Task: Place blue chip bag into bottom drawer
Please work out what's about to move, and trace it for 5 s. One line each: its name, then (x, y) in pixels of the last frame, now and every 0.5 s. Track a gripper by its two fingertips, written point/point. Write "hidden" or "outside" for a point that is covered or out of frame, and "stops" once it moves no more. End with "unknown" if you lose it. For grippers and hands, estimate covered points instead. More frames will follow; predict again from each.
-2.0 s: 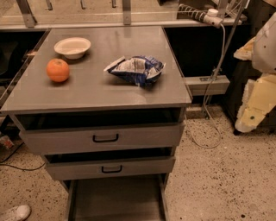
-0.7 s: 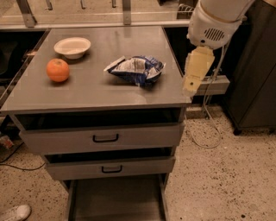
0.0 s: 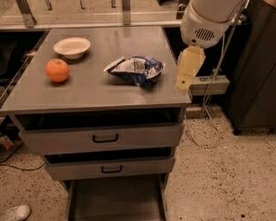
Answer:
blue chip bag: (136, 70) (136, 70) (136, 70) (136, 70) (136, 70) (136, 70) (136, 70) (136, 70) (136, 69) (137, 68) (142, 69)
robot gripper: (180, 92)/(184, 37) (157, 82)/(162, 35) (135, 76)/(141, 35) (126, 76)/(132, 38) (122, 74)/(128, 39) (128, 81)/(133, 47) (134, 87)/(138, 54) (134, 84)/(137, 61) (135, 82)/(137, 66) (135, 80)/(136, 71) (140, 80)/(141, 73)

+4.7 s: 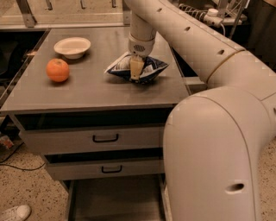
blue chip bag: (137, 68) (145, 69) (153, 75) (160, 84) (167, 93) (176, 113) (186, 132) (191, 147) (188, 163) (184, 178) (176, 189)
robot gripper: (135, 80)/(136, 72) (142, 80)/(144, 73) (149, 86)/(151, 80) (156, 96)/(157, 89) (162, 105)/(164, 98) (170, 125)/(172, 118) (178, 144)/(180, 137) (182, 158)/(184, 151) (180, 173)/(182, 166) (176, 186)/(177, 180) (168, 196)/(169, 190)

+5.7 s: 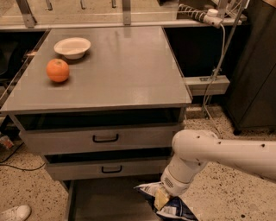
blue chip bag: (166, 204) (160, 206) (155, 206) (153, 208) (146, 207) (142, 206) (138, 205) (133, 205) (129, 207) (124, 207) (121, 206)
robot gripper: (158, 209)/(159, 204) (153, 211)/(154, 206) (149, 211)/(149, 207) (147, 214)/(147, 210) (139, 213)/(139, 209) (136, 211)/(136, 207) (131, 210)/(131, 206) (127, 210)/(127, 206) (122, 211)/(122, 207) (118, 211)/(118, 207) (115, 209)/(115, 205)

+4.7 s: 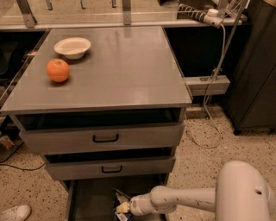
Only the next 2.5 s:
blue chip bag: (123, 207) (120, 206) (118, 205) stops
robot gripper: (117, 211)/(117, 207) (114, 208)/(114, 205) (112, 207)/(112, 203) stops

